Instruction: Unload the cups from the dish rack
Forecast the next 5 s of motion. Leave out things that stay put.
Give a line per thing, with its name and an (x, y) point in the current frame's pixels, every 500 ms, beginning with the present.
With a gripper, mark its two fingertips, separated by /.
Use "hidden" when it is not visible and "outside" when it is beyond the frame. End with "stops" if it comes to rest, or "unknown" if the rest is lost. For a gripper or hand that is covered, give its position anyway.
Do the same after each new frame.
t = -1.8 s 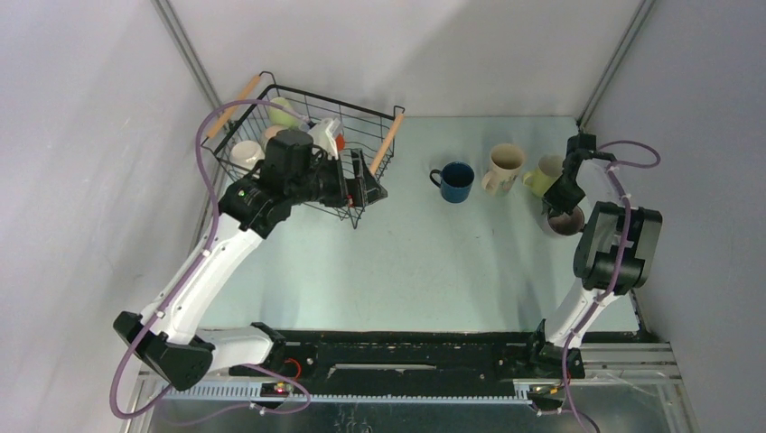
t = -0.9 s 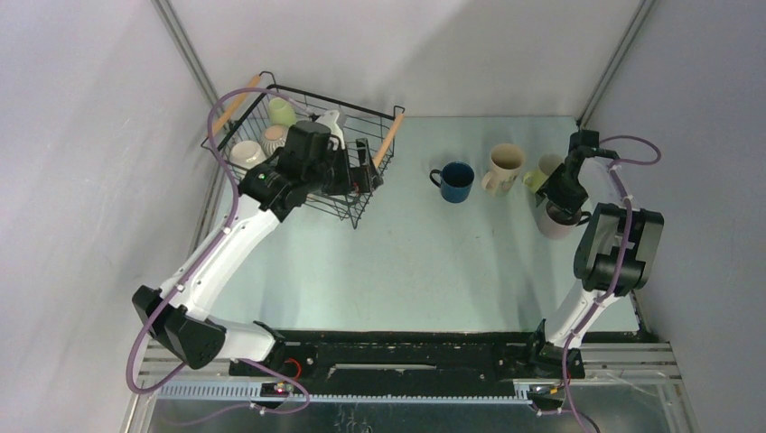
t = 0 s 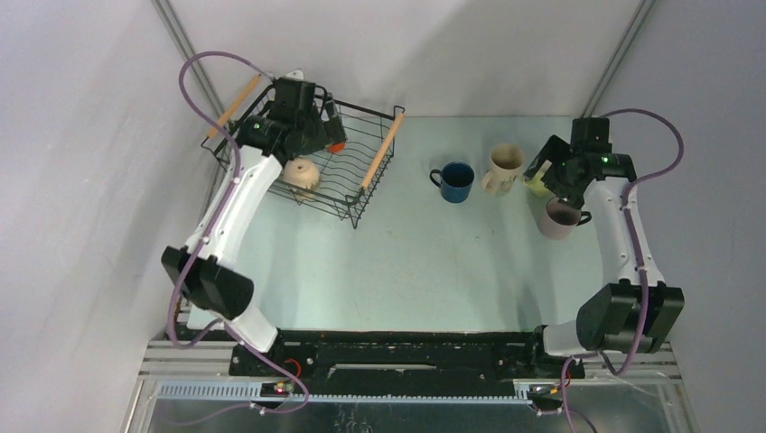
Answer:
light grey-blue cup: hidden hidden (311, 139) (311, 139) (311, 139) (311, 139) (311, 139) (312, 135) (314, 128) (320, 128) (326, 132)
robot's left gripper: (305, 148)/(339, 136) (300, 130)/(331, 117) (297, 119)/(326, 109) (295, 124)/(321, 113) (294, 130)/(315, 118) (292, 134)/(309, 120) (300, 136)/(313, 125) (301, 136)/(315, 125) (302, 124)/(316, 113) (306, 123)/(321, 111) (312, 127)/(327, 114)
robot's right gripper: (529, 179)/(559, 199) (490, 181)/(524, 194) (474, 184)/(508, 194) (467, 187)/(501, 195) (457, 190)/(491, 195) (452, 194)/(485, 199) (449, 193)/(482, 198) (446, 194)/(479, 198) (441, 195)/(474, 199) (427, 188)/(457, 193) (407, 172)/(432, 178)

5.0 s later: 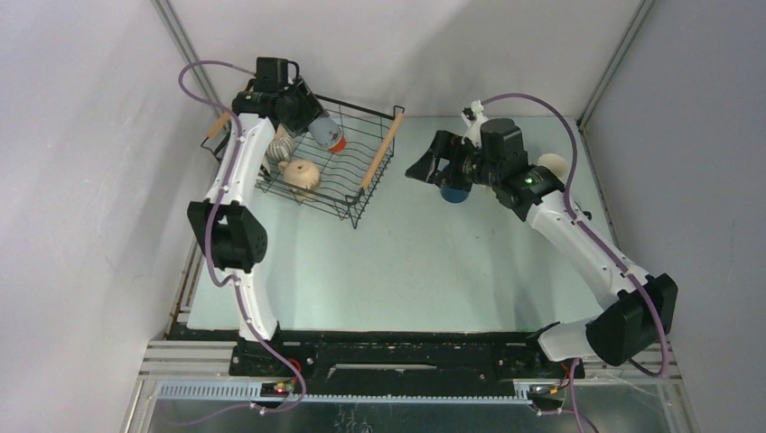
light grey-blue cup: (326, 132) (335, 132) (344, 133) (352, 135) (358, 134) (365, 132) (387, 141) (452, 186) (499, 207) (515, 211) (519, 209)
robot's left gripper: (312, 127)/(327, 114) (320, 130)/(334, 116) (332, 130)/(346, 115) (345, 137)/(357, 121) (352, 135)/(357, 116) (360, 149)/(367, 120) (357, 156)/(366, 133) (359, 174)/(375, 158) (370, 190)/(390, 179) (372, 195)/(393, 188) (372, 195)/(393, 189)
robot's right gripper: (407, 173)/(433, 178) (371, 157)/(392, 164) (354, 147)/(368, 154) (355, 134)/(362, 140) (359, 131)/(359, 131) (361, 135)/(361, 135) (387, 141)/(387, 141) (454, 185)/(454, 185) (489, 208)/(489, 208) (506, 213)/(506, 213) (511, 205)/(511, 205)

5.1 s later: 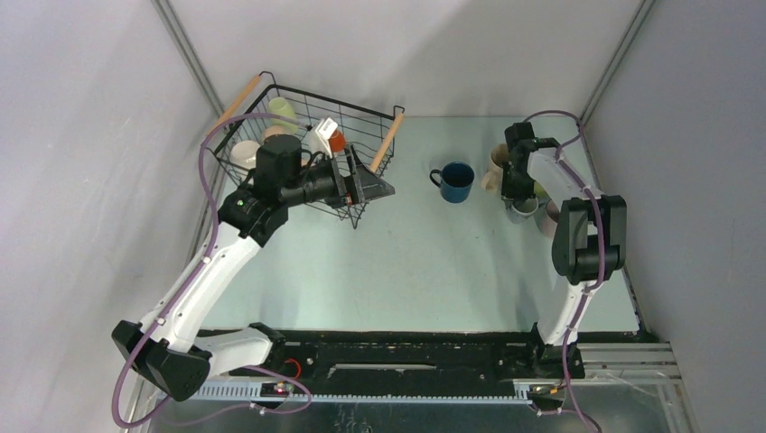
robot's left gripper: (372, 195)/(393, 190) (372, 195)/(393, 190) (370, 198)/(393, 193) (351, 188)/(381, 183) (323, 159)/(359, 152) (296, 138)/(327, 122) (281, 145)/(304, 126) (279, 159)/(295, 143) (280, 159)/(292, 144) (279, 166)/(291, 152) (278, 165)/(287, 153)
robot's right gripper: (513, 207)/(513, 207) (512, 210)/(515, 210) (505, 204)/(521, 205) (498, 194)/(531, 199) (483, 187)/(520, 191) (464, 193)/(500, 194) (455, 204)/(491, 204) (452, 209)/(488, 208) (452, 212)/(487, 211) stops

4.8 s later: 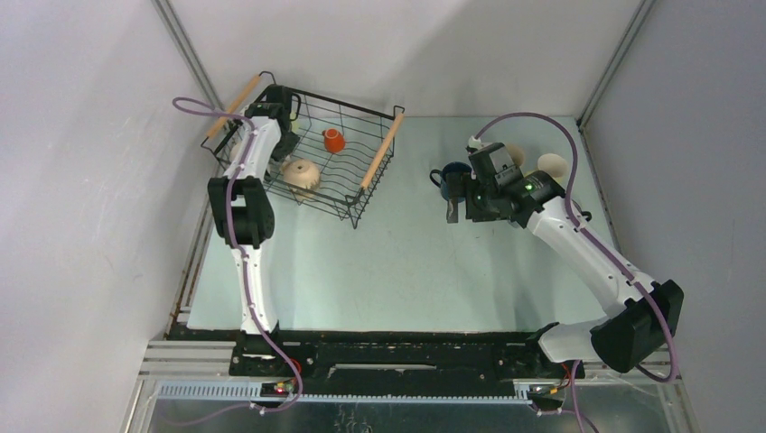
round beige mug: (300, 176) (300, 176) (300, 176) (301, 176) (304, 175) (311, 170) (317, 169) (311, 168) (307, 167) stops
robot's left gripper: (278, 166)/(288, 153) (279, 165)/(287, 153) (280, 165)/(288, 154) (282, 168)/(288, 159) (286, 164)/(287, 163) (293, 153)/(293, 153) (304, 149)/(304, 148) (297, 148)/(297, 147) (297, 147)/(297, 147) (296, 151)/(301, 146) (292, 153)/(302, 143)

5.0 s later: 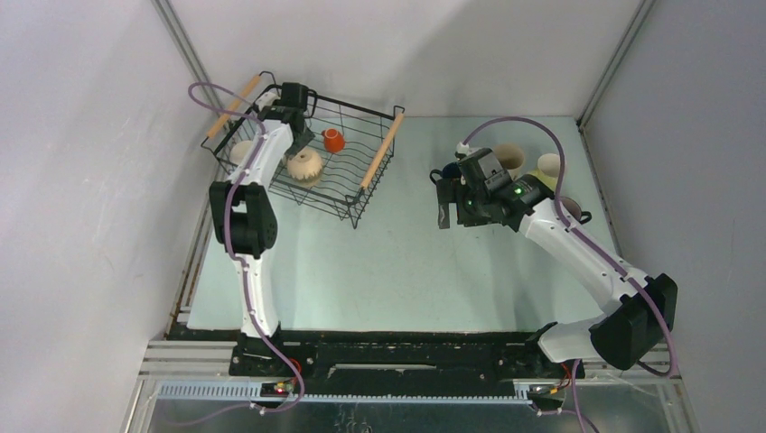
round beige mug: (304, 166) (304, 166) (310, 166) (312, 166) (313, 166) (314, 171) (315, 174) (317, 175) (323, 177) (329, 177) (333, 172)
robot's left gripper: (292, 154)/(303, 144) (289, 154)/(301, 143) (293, 159)/(305, 147) (295, 159)/(304, 149) (299, 151)/(300, 150) (297, 160)/(297, 159) (295, 166)/(297, 164) (297, 172)/(301, 166) (305, 168)/(305, 167) (318, 156)/(319, 156) (325, 154)/(326, 154)

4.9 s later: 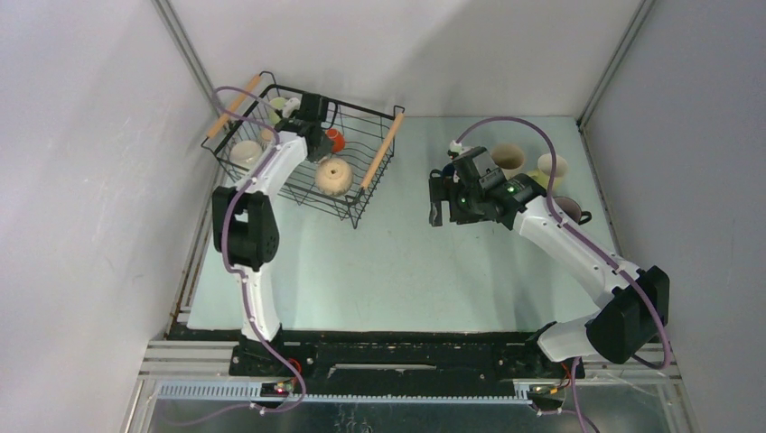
round beige mug: (333, 176) (332, 156) (332, 137) (342, 128) (355, 121) (368, 115) (378, 109) (381, 115) (391, 128) (434, 163) (471, 217)
robot's left gripper: (323, 155)/(323, 154) (323, 135)/(324, 135) (327, 108)/(327, 108) (342, 97)/(342, 97) (357, 88)/(357, 88) (365, 80)/(366, 80) (375, 70)/(375, 70) (380, 79)/(380, 79) (367, 81)/(379, 65) (341, 101)/(363, 86) (334, 128)/(359, 117)
robot's right gripper: (432, 220)/(465, 216) (415, 203)/(446, 200) (392, 158)/(417, 155) (382, 132)/(397, 131) (384, 121)/(390, 123) (387, 116)/(386, 120) (394, 113)/(388, 116) (389, 114)/(389, 114) (391, 123)/(391, 123) (422, 155)/(422, 155) (455, 212)/(455, 212)

